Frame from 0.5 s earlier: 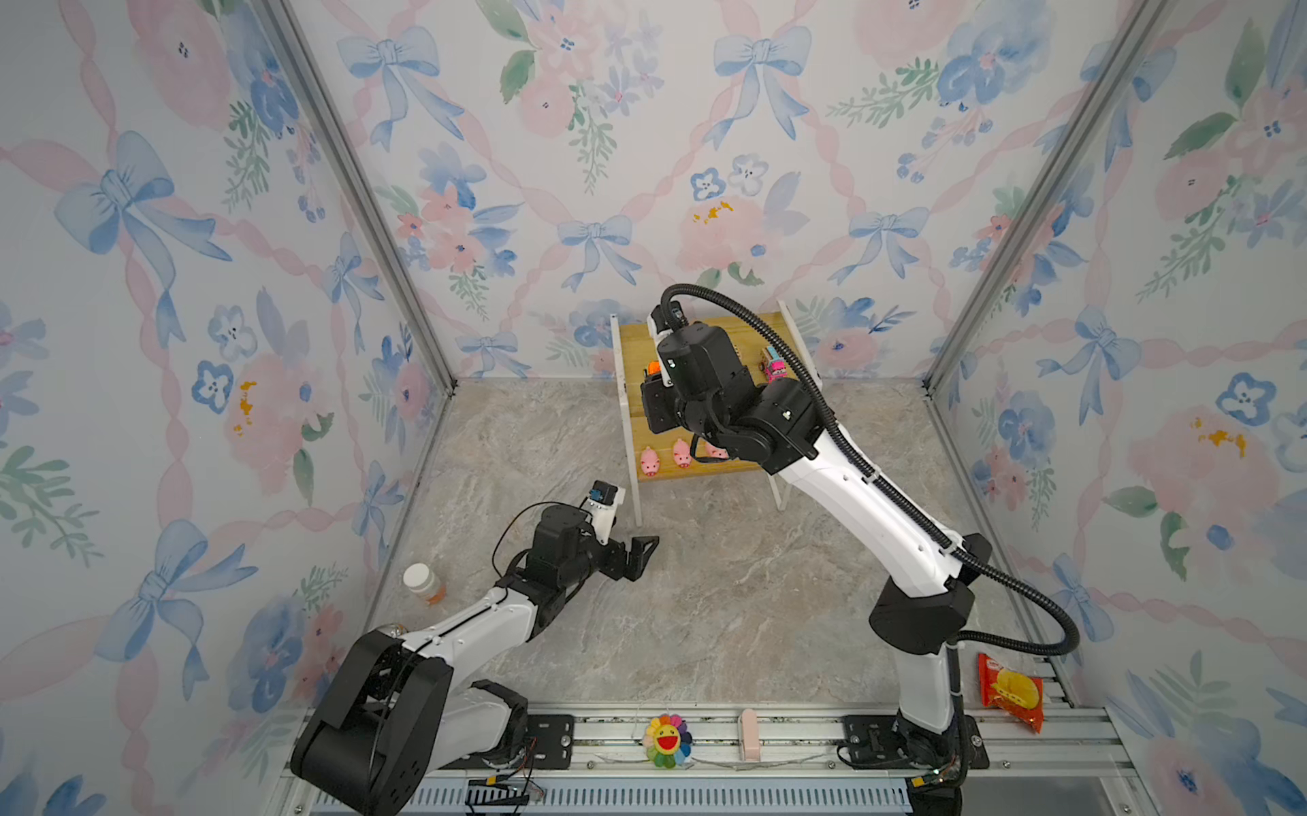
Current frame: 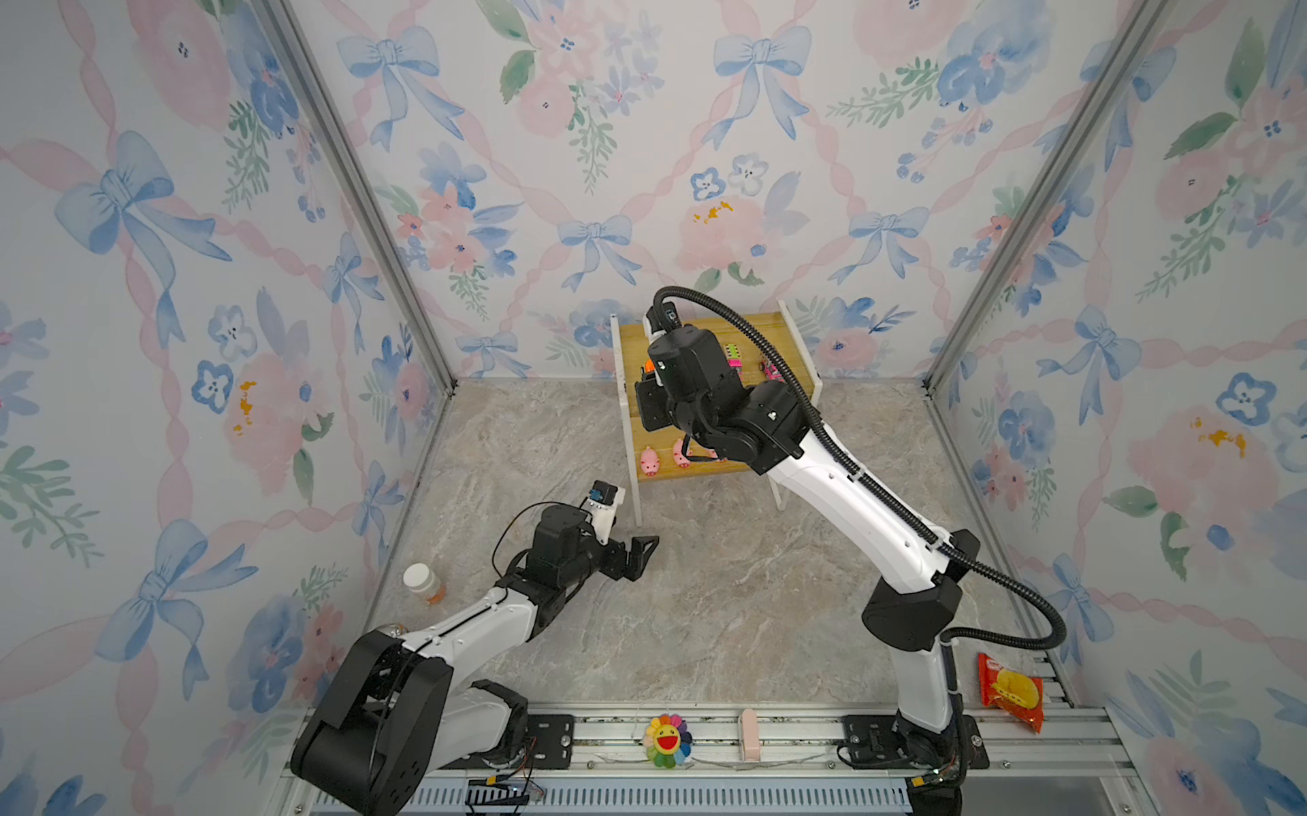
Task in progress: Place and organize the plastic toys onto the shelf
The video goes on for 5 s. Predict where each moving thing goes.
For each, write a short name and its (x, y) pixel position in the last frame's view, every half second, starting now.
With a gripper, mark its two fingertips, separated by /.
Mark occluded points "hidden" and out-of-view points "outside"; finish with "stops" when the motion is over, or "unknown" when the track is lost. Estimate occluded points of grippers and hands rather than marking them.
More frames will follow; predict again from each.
robot's left gripper: (616, 520)/(657, 540) (616, 520)/(656, 540) (616, 520)/(656, 540) (616, 520)/(656, 540) (616, 520)/(656, 540) (616, 519)/(656, 538) (593, 495)/(640, 514) (500, 486)/(554, 486) (506, 496)/(556, 495) stops
robot's right gripper: (645, 380)/(659, 375) (638, 381)/(653, 377) (643, 376)/(657, 372) (643, 375)/(658, 371) (639, 375)/(660, 370) (636, 382)/(671, 371) (847, 427)/(890, 426) (839, 476)/(877, 475) (828, 469)/(866, 466) (841, 482)/(879, 479) (835, 494)/(882, 493)

